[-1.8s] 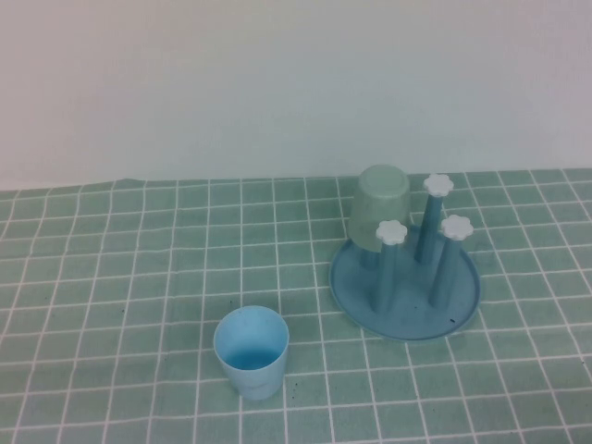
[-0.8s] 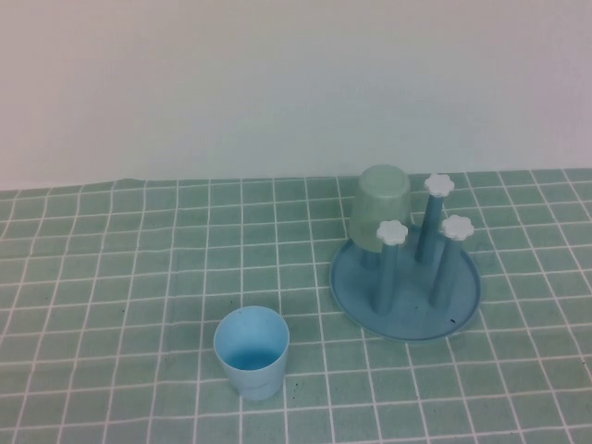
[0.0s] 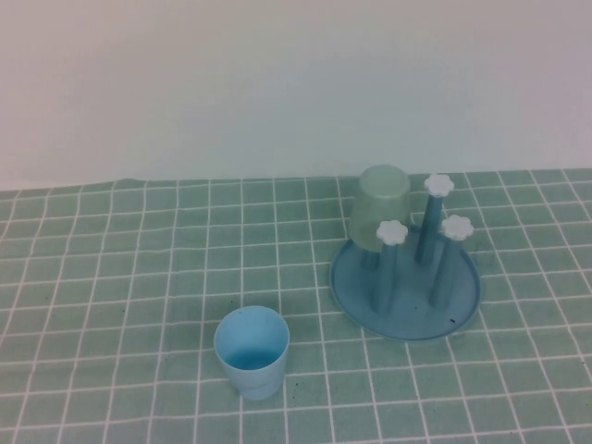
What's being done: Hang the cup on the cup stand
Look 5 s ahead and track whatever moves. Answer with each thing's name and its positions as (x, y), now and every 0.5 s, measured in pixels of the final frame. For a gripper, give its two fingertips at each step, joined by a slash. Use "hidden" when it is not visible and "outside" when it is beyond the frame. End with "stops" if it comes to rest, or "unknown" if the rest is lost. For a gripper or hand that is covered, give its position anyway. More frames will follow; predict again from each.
light blue cup: (252, 352) (252, 352) (252, 352) (252, 352) (252, 352) (252, 352) (252, 352) (250, 343) (303, 330) (384, 337) (448, 351)
robot's left gripper: outside outside outside (113, 362)/(113, 362) (186, 291)/(186, 291) (208, 295)/(217, 304) (222, 312)/(240, 328) (230, 327)/(236, 332) (284, 318)/(285, 319) (384, 279)/(385, 280) (443, 320)/(443, 321)
robot's right gripper: outside outside outside outside (559, 389)/(560, 388) outside (496, 407)/(502, 392) (502, 427)/(510, 403) outside/(526, 424) outside/(508, 356) (486, 428)/(505, 333)

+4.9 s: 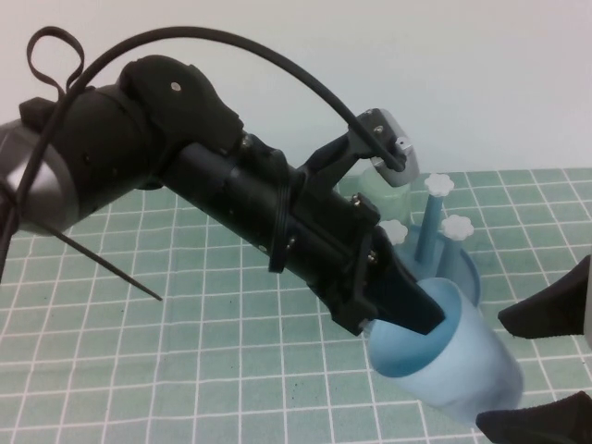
light blue cup: (444, 352) (458, 349) (450, 348) (449, 348) (443, 351) (441, 352) (442, 339) (447, 322) (446, 305) (444, 312) (451, 313)
robot's left gripper: (434, 320)/(434, 321) (447, 317)/(447, 318) (439, 319)/(439, 320) (439, 319)/(439, 320) (435, 319)/(436, 320) (408, 244)/(423, 270) (385, 223)/(403, 257) (403, 311)/(418, 353) (396, 310)/(410, 352) (397, 330)/(408, 369) (408, 356)/(409, 364)
robot's right gripper: (484, 425)/(503, 330) (487, 428)/(505, 338) (470, 429)/(481, 337) (450, 421)/(461, 327) (448, 422)/(456, 341) (444, 411)/(454, 332) (442, 403)/(454, 326) (441, 389)/(456, 315) (428, 363)/(449, 293) (427, 384)/(442, 310) (427, 386)/(442, 313)

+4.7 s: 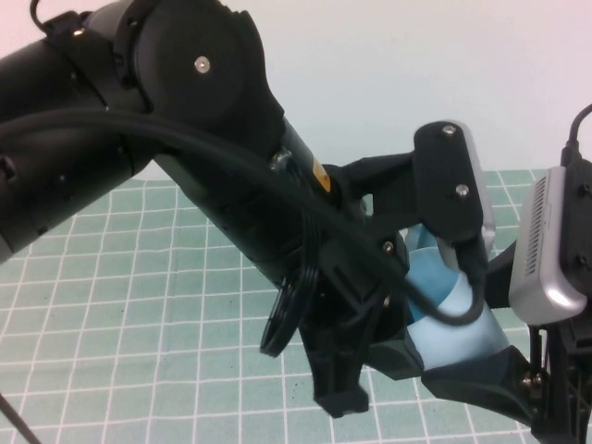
light blue cup: (446, 314) (454, 312) (459, 312) (458, 289) (393, 234) (364, 187) (387, 161) (454, 176) (526, 215) (530, 218) (524, 218)
robot's left gripper: (402, 348)/(405, 362) (419, 360)/(419, 366) (424, 357)/(425, 360) (437, 311)/(438, 314) (392, 269)/(393, 271) (340, 219)/(340, 220) (384, 153)/(385, 154) (466, 193)/(467, 194) (534, 267)/(535, 268) (538, 270)/(539, 271) (541, 272)/(544, 276)
robot's right gripper: (427, 384)/(442, 310) (424, 390)/(441, 307) (425, 393)/(446, 308) (438, 395)/(462, 313) (425, 365)/(459, 292) (420, 247)/(479, 230) (523, 194)/(534, 266) (570, 168)/(560, 254) (566, 170)/(551, 258) (539, 180)/(526, 267) (538, 192)/(530, 254)

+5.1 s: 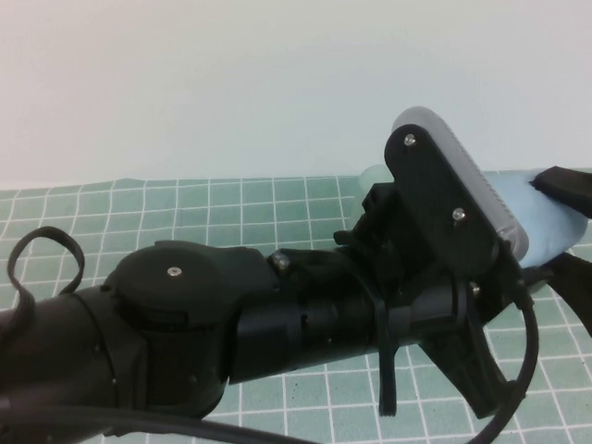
light blue cup: (523, 218) (575, 191) (568, 156) (560, 120) (490, 118) (457, 154) (445, 171) (442, 202) (442, 209) stops
robot's left gripper: (541, 272)/(549, 280) (547, 272)/(571, 299) (433, 307)/(434, 308) (323, 293)/(323, 293) (323, 320)/(323, 320) (323, 323)/(323, 323) (323, 328)/(323, 328) (323, 334)/(323, 334) (322, 342)/(323, 342) (321, 245)/(321, 245) (325, 243)/(325, 243)
robot's right gripper: (539, 191)/(532, 252) outside outside (590, 98)/outside (464, 105)/(516, 93) (430, 153)/(474, 142) (421, 163)/(471, 147) (411, 169)/(464, 147) (427, 149)/(462, 131) outside outside

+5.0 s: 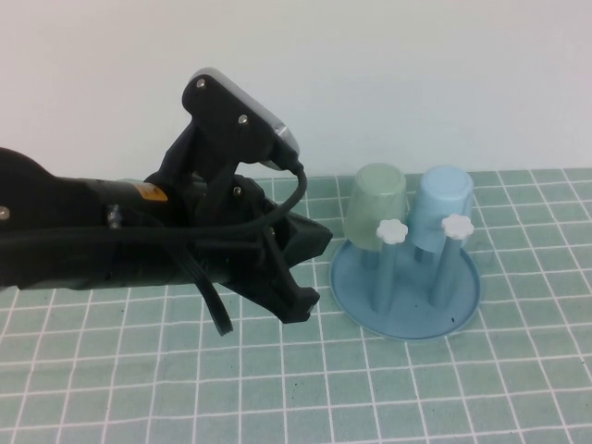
robot's left gripper: (325, 243)/(325, 243) (328, 242)/(328, 242) (328, 242)/(328, 242) (270, 169)/(270, 169) (102, 101)/(102, 101) outside outside outside outside outside outside

